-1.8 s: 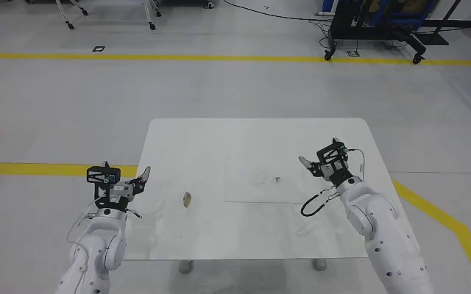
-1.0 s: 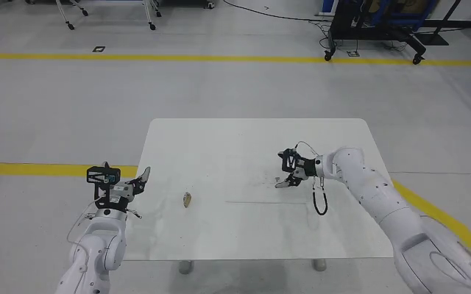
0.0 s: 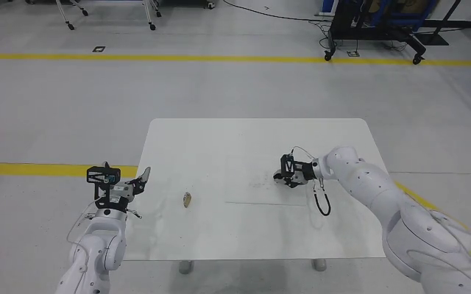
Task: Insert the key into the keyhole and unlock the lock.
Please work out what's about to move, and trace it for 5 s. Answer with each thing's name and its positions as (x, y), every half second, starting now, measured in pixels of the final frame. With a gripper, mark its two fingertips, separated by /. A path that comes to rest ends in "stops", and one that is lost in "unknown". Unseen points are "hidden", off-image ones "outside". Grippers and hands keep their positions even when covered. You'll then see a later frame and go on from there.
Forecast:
small silver key: (277, 180) (277, 177) (282, 173) (284, 165) (285, 152) (286, 145) (286, 143) (285, 141) (278, 146) (265, 156) (261, 158)
robot's left gripper: (107, 163)/(154, 169) (107, 163)/(154, 169) (107, 163)/(154, 169) (107, 163)/(154, 169) (107, 163)/(154, 169) (120, 159)/(165, 167) (210, 152)/(197, 169) (257, 180)/(238, 173) (256, 164)/(249, 178) (256, 164)/(251, 174) (256, 164)/(253, 171)
robot's right gripper: (274, 181)/(274, 181) (274, 177)/(274, 177) (280, 166)/(280, 166) (283, 171)/(283, 170) (288, 143)/(288, 143) (288, 145)/(288, 144) (288, 145)/(288, 144) (288, 145)/(288, 144) (285, 142)/(286, 142) (265, 152)/(265, 152) (267, 148)/(267, 148)

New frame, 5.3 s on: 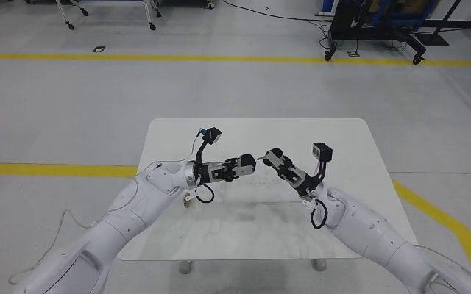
small silver key: (263, 157) (260, 159) (258, 160) (256, 162) (255, 162) (255, 162) (261, 174) (263, 180) (263, 182) (263, 183) (270, 179)
robot's left gripper: (255, 163)/(252, 172) (255, 165)/(253, 170) (254, 165)/(254, 167) (255, 165)/(255, 165) (254, 164)/(254, 164) (254, 164)/(254, 164) (258, 177)/(258, 177) (261, 183)/(261, 183) (261, 185)/(262, 185) (262, 185)/(262, 185) (258, 177)/(260, 184)
robot's right gripper: (266, 153)/(266, 152) (262, 154)/(262, 154) (259, 155)/(259, 155) (257, 157)/(257, 157) (260, 160)/(257, 155) (266, 167)/(259, 154) (268, 182)/(272, 166) (263, 183)/(265, 177) (261, 186)/(262, 184) (262, 185)/(262, 185) (267, 181)/(267, 181)

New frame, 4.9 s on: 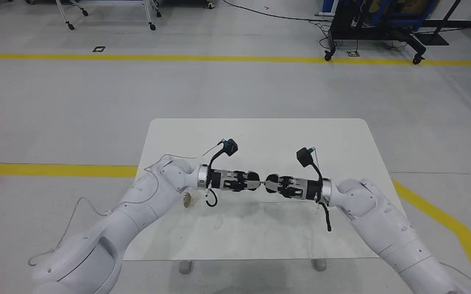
small silver key: (265, 183) (291, 165) (304, 150) (304, 149) (305, 148) (305, 148) (305, 148) (305, 148) (305, 148) (304, 147) (299, 142)
brass padlock: (187, 199) (187, 199) (187, 199) (187, 199) (187, 199) (188, 197) (187, 197) (188, 194) (188, 188) (198, 182) (210, 179)
robot's left gripper: (261, 183)/(261, 185) (232, 156)/(240, 181) (172, 172)/(199, 201) (172, 187)/(198, 212) (182, 192)/(196, 204) (188, 196)/(188, 197) (186, 192)/(191, 196) (190, 193)/(191, 193) (186, 186)/(186, 186) (195, 178)/(195, 179) (210, 172)/(210, 172)
robot's right gripper: (263, 184)/(263, 184) (290, 166)/(290, 166) (304, 151)/(304, 151) (304, 149)/(304, 149) (304, 149)/(304, 149) (304, 149)/(304, 149) (304, 149)/(304, 149) (304, 149)/(304, 149) (304, 149)/(304, 149) (304, 149)/(304, 149) (295, 144)/(295, 143)

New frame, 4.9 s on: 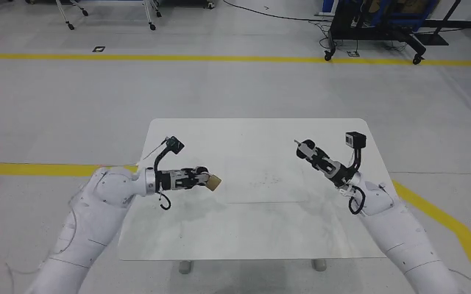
small silver key: (299, 143) (300, 137) (295, 117) (274, 116) (256, 133) (252, 137) (252, 137) (251, 137) (254, 133) (264, 155) (256, 169)
brass padlock: (210, 182) (207, 167) (225, 162) (237, 164) (239, 161) (236, 159) (234, 159) (232, 159) (232, 159) (232, 159) (235, 165)
robot's left gripper: (211, 177)/(211, 177) (207, 162)/(207, 162) (227, 160)/(227, 160) (240, 167)/(240, 167) (241, 160)/(241, 160) (239, 155)/(239, 155) (242, 161)/(242, 160) (240, 157)/(240, 156) (240, 154)/(240, 154) (240, 154)/(240, 154) (243, 162)/(243, 161)
robot's right gripper: (298, 144)/(298, 144) (299, 138)/(299, 138) (292, 119)/(291, 119) (274, 115)/(274, 115) (254, 133)/(254, 133) (245, 153)/(245, 152) (246, 135)/(246, 135) (244, 146)/(244, 146) (251, 139)/(251, 139) (264, 158)/(264, 158) (255, 169)/(256, 168)

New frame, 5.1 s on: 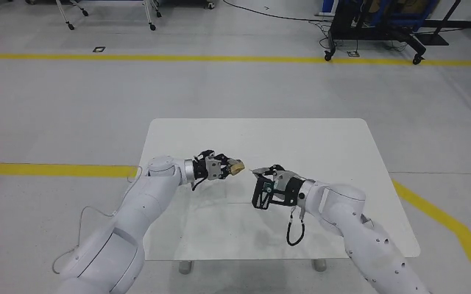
small silver key: (253, 171) (250, 176) (246, 180) (245, 176) (245, 172) (248, 171) (250, 169) (250, 171) (250, 173) stops
brass padlock: (235, 167) (238, 166) (240, 165) (240, 164) (241, 163) (241, 161) (241, 160) (243, 161) (244, 164) (246, 166) (248, 170)
robot's left gripper: (243, 162)/(243, 162) (244, 161)/(244, 161) (246, 161)/(246, 160) (246, 165)/(246, 164) (245, 155)/(245, 155) (245, 150)/(245, 149) (246, 153)/(246, 153) (247, 156)/(246, 156) (248, 158)/(248, 157) (249, 161)/(249, 161) (251, 165)/(251, 165)
robot's right gripper: (253, 173)/(253, 172) (251, 178)/(251, 178) (243, 181)/(243, 180) (252, 182)/(252, 182) (246, 170)/(246, 170) (245, 171)/(245, 170) (252, 169)/(252, 169) (248, 172)/(248, 171) (249, 173)/(248, 173) (250, 176)/(250, 176) (252, 176)/(252, 176)

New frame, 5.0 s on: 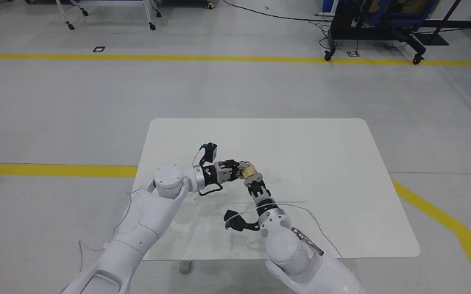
small silver key: (251, 175) (250, 173) (249, 172) (247, 171) (249, 164) (251, 165) stops
brass padlock: (248, 170) (247, 168) (245, 166) (244, 165) (245, 157) (247, 158) stops
robot's left gripper: (251, 165)/(251, 165) (251, 165)/(251, 164) (250, 163)/(250, 163) (249, 158)/(249, 158) (248, 150)/(248, 149) (250, 150)/(250, 150) (251, 150)/(251, 150) (257, 158)/(257, 158) (251, 151)/(251, 151) (252, 151)/(252, 151) (254, 154)/(254, 153)
robot's right gripper: (252, 176)/(252, 176) (255, 179)/(250, 171) (256, 183)/(249, 169) (255, 189)/(258, 161) (250, 195)/(271, 159) (251, 181)/(253, 176) (248, 188)/(248, 187) (248, 177)/(248, 176) (252, 189)/(257, 175) (252, 184)/(261, 163) (254, 174)/(257, 166)

